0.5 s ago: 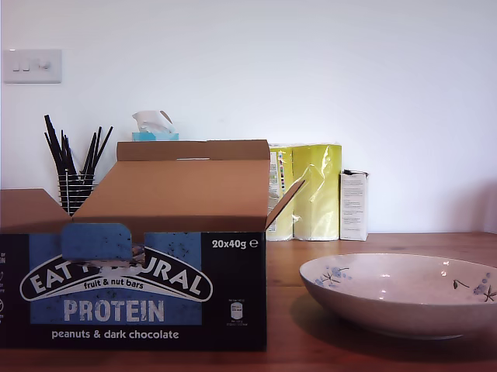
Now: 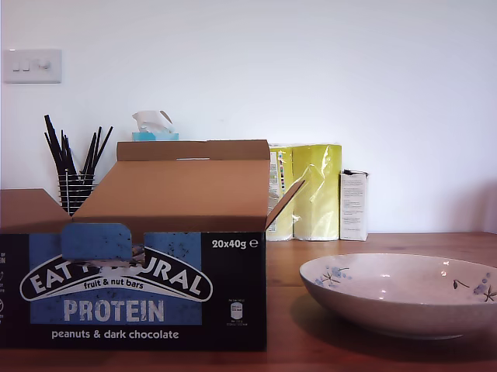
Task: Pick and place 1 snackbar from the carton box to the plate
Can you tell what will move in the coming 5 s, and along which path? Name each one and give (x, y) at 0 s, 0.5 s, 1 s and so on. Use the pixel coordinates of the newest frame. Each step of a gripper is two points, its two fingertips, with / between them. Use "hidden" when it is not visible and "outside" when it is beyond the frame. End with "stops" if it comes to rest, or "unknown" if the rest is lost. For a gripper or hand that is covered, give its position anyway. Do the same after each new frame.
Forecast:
black two-finger gripper: outside outside outside (76, 100)/(85, 91) (137, 154)/(161, 144) (138, 201)/(192, 188) (131, 239)/(196, 228) (134, 257)/(180, 250) (132, 270)/(177, 264) (139, 268)/(165, 264) (143, 234)/(175, 231)

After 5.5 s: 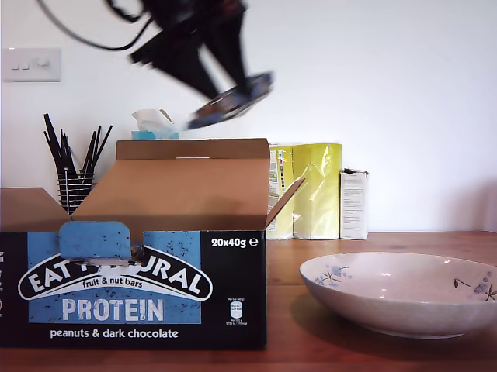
blue wrapped snack bar: (231, 102) (342, 73) (422, 150) (424, 245) (422, 252) (431, 277) (427, 282) stops
black two-finger gripper: (220, 102)/(248, 94) (330, 77)/(360, 65) (411, 154)/(442, 146) (411, 242)/(446, 243) (408, 246)/(444, 247) (406, 235)/(448, 234) (435, 164)/(450, 160) (401, 102)/(409, 98) (302, 82)/(307, 79) (235, 76)/(238, 73) outside

